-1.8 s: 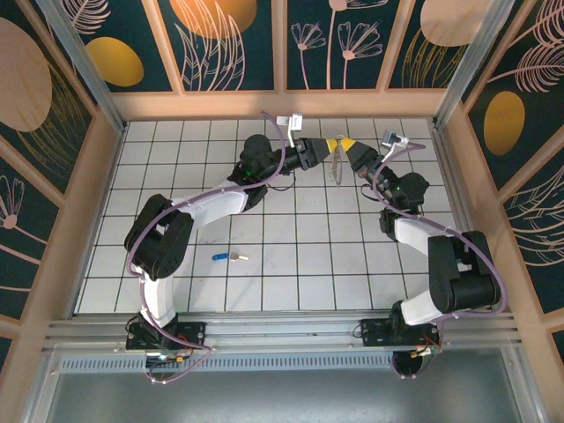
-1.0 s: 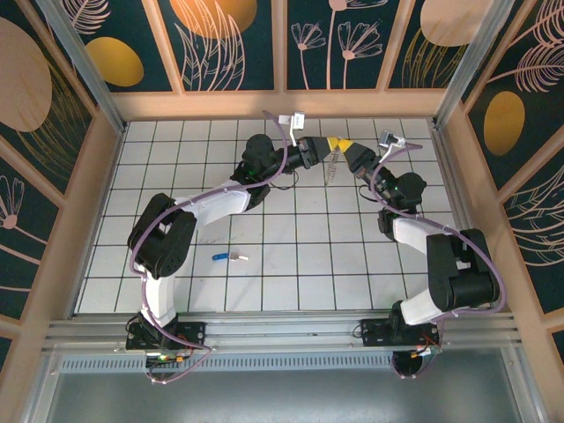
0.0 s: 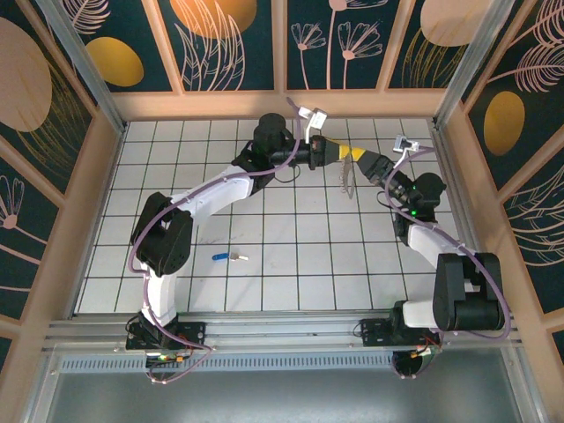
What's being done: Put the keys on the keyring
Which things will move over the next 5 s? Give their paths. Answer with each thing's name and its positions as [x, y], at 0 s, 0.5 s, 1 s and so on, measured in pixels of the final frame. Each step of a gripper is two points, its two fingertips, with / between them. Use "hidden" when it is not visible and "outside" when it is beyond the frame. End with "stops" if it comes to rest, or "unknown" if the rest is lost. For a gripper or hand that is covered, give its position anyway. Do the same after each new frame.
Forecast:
metal loop with keyrings: [348, 174] [345, 178] [345, 178] [343, 174] [345, 169] [343, 167] [342, 167] [340, 168] [340, 169] [341, 169] [332, 166]
robot's left gripper: [348, 149]/[348, 149] [348, 155]/[348, 155] [349, 153]/[349, 153] [340, 150]/[343, 152] [332, 139]/[335, 139] [337, 142]/[339, 142] [339, 146]/[342, 146] [340, 148]/[342, 148] [341, 147]/[342, 147] [341, 146]/[341, 146] [329, 143]/[329, 143]

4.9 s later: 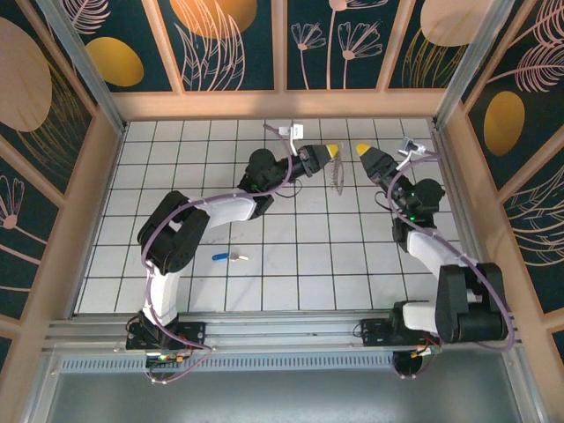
metal loop with keyrings: [337, 171] [310, 148] [271, 124] [263, 128] [257, 125] [253, 124] [248, 124] [257, 130] [282, 149] [273, 155] [276, 160]
key with blue tag: [229, 256] [229, 256] [229, 256] [229, 256] [228, 258] [225, 256] [248, 248] [291, 233] [310, 226] stops
robot's left gripper: [335, 146]/[335, 146] [299, 124]/[299, 124] [263, 105]/[263, 105] [247, 103]/[248, 103] [241, 100]/[242, 100] [241, 100]/[241, 100] [243, 101]/[244, 101] [249, 104]/[249, 104] [271, 125]/[271, 126] [272, 136]/[272, 136] [271, 137]/[271, 137]
robot's right gripper: [359, 145]/[360, 146] [323, 186]/[328, 187] [260, 227]/[269, 223] [232, 259]/[240, 250] [225, 260]/[233, 250] [225, 257]/[230, 251] [251, 245]/[252, 244] [298, 231]/[299, 230] [310, 225]/[317, 225] [314, 219]/[322, 219] [311, 229]/[318, 228]

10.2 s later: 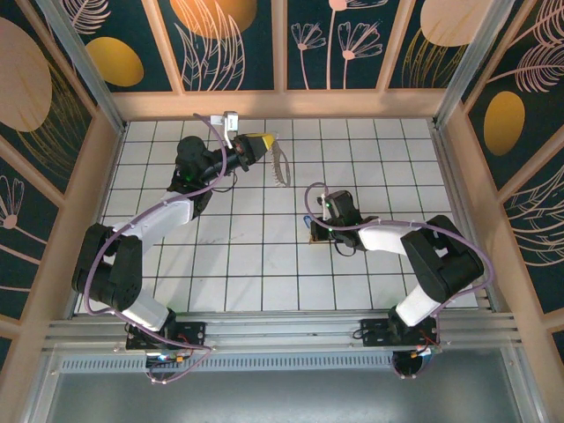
metal loop with keyrings: [280, 163] [285, 169] [289, 174] [316, 189] [308, 188] [307, 188] [314, 191] [311, 188] stops
key with blue tag: [310, 228] [325, 200] [339, 172] [340, 165] [333, 169] [320, 174] [315, 175] stops
robot's left gripper: [272, 137]/[272, 137] [278, 143]/[278, 143] [291, 155]/[291, 156] [308, 168]/[308, 168] stops
robot's right gripper: [314, 227]/[314, 227] [321, 205]/[321, 205] [343, 166]/[344, 166] [347, 156]/[348, 156] [339, 162]/[339, 162] [325, 167]/[325, 167] [316, 169]/[316, 169] [316, 166]/[316, 166] [317, 166]/[317, 166] [321, 168]/[321, 168] [318, 171]/[318, 171]

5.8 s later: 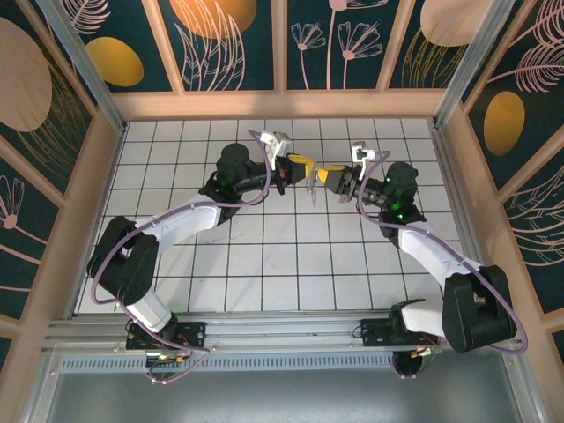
metal loop with keyrings: [312, 184] [310, 182] [313, 187] [315, 185] [316, 179] [316, 176] [316, 171] [315, 166] [311, 164] [308, 165] [309, 169]
key with blue tag: [316, 175] [317, 170] [320, 174] [322, 169] [322, 168] [322, 169] [321, 165] [319, 159] [315, 155] stops
robot's left gripper: [312, 162]/[312, 162] [313, 158]/[313, 158] [315, 158]/[315, 158] [317, 155]/[317, 155] [318, 153]/[318, 153] [318, 153]/[318, 153] [317, 152]/[317, 152] [298, 132]/[303, 136] [301, 128]/[305, 134] [305, 137]/[308, 142] [307, 142]/[309, 146]
robot's right gripper: [320, 171]/[320, 171] [321, 173]/[325, 170] [336, 161]/[340, 158] [335, 152]/[338, 150] [327, 152]/[328, 150] [323, 154]/[323, 153] [322, 152]/[322, 152] [322, 143]/[322, 143] [314, 140]/[314, 140] [313, 144]/[313, 144] [313, 144]/[313, 144]

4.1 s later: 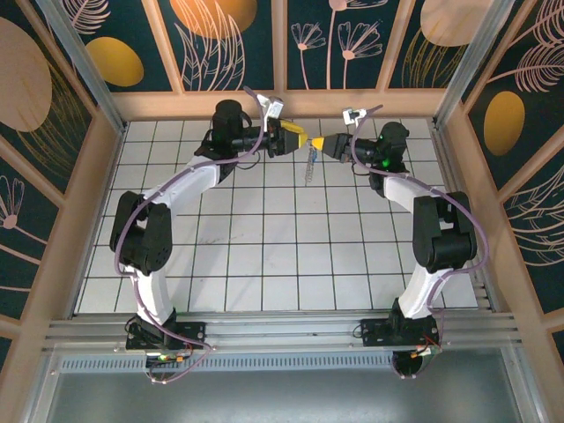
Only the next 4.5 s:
metal loop with keyrings: [310, 164] [308, 166] [309, 169] [310, 169] [311, 169] [316, 174] [314, 172] [310, 168] stops
key with blue tag: [314, 154] [314, 158] [313, 158] [313, 158] [314, 159] [317, 165] [317, 162] [316, 157] stops
robot's left gripper: [302, 131]/[306, 136] [306, 138]/[308, 143] [307, 143]/[309, 145] [309, 143]/[310, 145] [310, 145]/[311, 145] [313, 153]/[313, 153] [310, 143]/[310, 143] stops
robot's right gripper: [314, 141]/[314, 141] [313, 144]/[313, 144] [313, 144]/[313, 144] [313, 144]/[313, 144] [313, 144]/[313, 144] [333, 139]/[334, 139] [336, 148]/[338, 148] [318, 158]/[322, 157] [313, 157]/[319, 156] [314, 158]/[316, 157]

